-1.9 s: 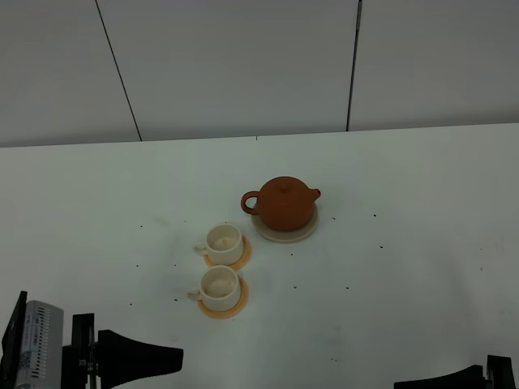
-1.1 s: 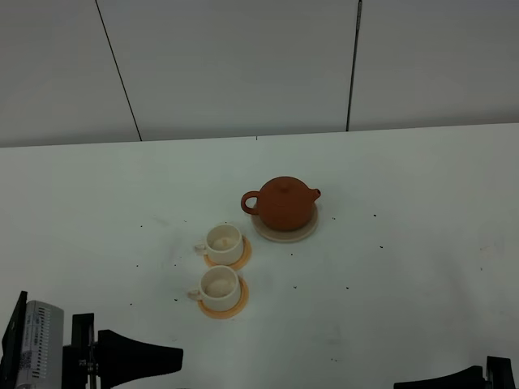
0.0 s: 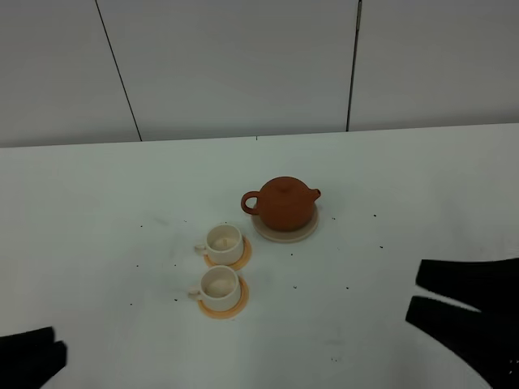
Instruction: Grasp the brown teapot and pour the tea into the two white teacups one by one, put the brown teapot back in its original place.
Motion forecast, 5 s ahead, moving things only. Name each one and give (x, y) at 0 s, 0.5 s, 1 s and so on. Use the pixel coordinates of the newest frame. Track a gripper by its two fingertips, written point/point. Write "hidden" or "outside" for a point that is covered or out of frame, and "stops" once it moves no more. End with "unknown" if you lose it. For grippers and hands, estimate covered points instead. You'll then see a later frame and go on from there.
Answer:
right gripper: (418, 274)/(409, 310) outside outside outside outside outside outside outside outside (477, 196)/(480, 242) (403, 135)/(409, 174)

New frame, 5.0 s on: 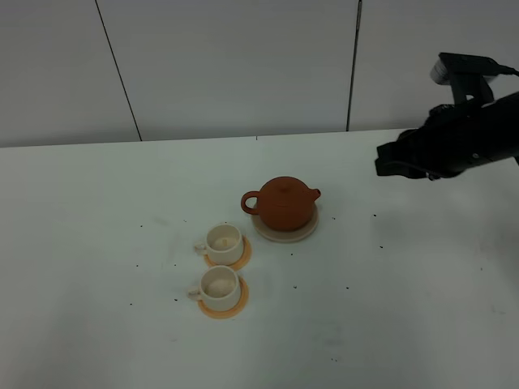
right gripper: (403, 135)/(409, 174) (337, 121)/(343, 158) (281, 125)/(290, 158) (254, 145)/(266, 174) (245, 160)/(256, 184) (239, 177)/(250, 200) (236, 182)/(248, 204) (234, 188)/(246, 209) (235, 196)/(246, 216) (233, 179)/(246, 202) (232, 173)/(245, 196)

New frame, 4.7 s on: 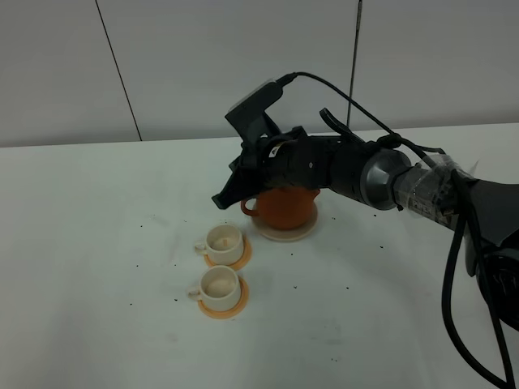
right gripper: (232, 167)/(245, 192) (232, 176)/(245, 199) (233, 185)/(246, 206) (233, 191)/(246, 210) (233, 194)/(246, 213) (234, 191)/(247, 211) (235, 185)/(248, 205) (236, 178)/(249, 200) (237, 179)/(249, 201) (237, 187)/(249, 209) (238, 192)/(250, 213)

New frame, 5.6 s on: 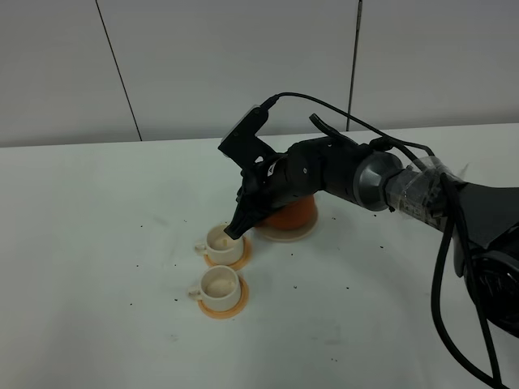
right gripper: (238, 199)/(251, 218) (240, 194)/(252, 215) (238, 188)/(250, 210) (238, 194)/(250, 214) (239, 202)/(252, 221) (242, 205)/(255, 224) (245, 208)/(258, 227) (247, 209)/(260, 228) (249, 209)/(264, 229) (251, 206)/(266, 227) (251, 204)/(266, 226)

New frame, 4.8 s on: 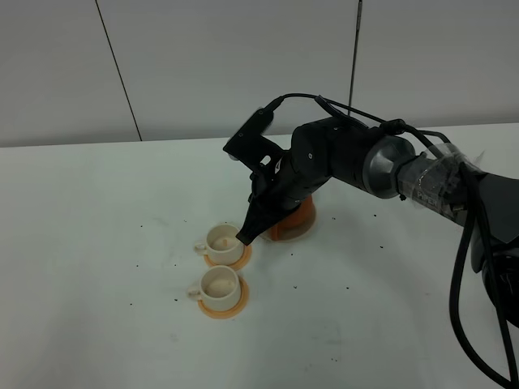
right gripper: (251, 203)/(265, 225) (252, 206)/(267, 228) (253, 208)/(269, 230) (254, 209)/(270, 231) (255, 211)/(272, 232) (257, 212)/(277, 234) (254, 197)/(273, 220) (285, 182)/(301, 199) (361, 200)/(343, 208) (328, 201)/(305, 202) (315, 206)/(293, 207)

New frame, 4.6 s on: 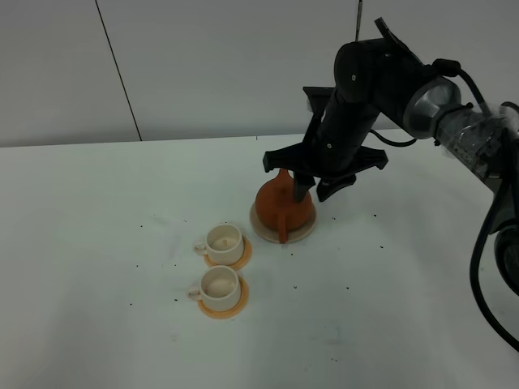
right gripper: (321, 200)/(298, 201) (314, 207)/(292, 208) (307, 213)/(285, 215) (300, 222)/(279, 223) (301, 227)/(279, 229) (300, 230)/(277, 233) (297, 230)/(274, 233) (295, 231)/(272, 233) (295, 235)/(272, 237) (295, 236)/(274, 238) (294, 235)/(278, 236)

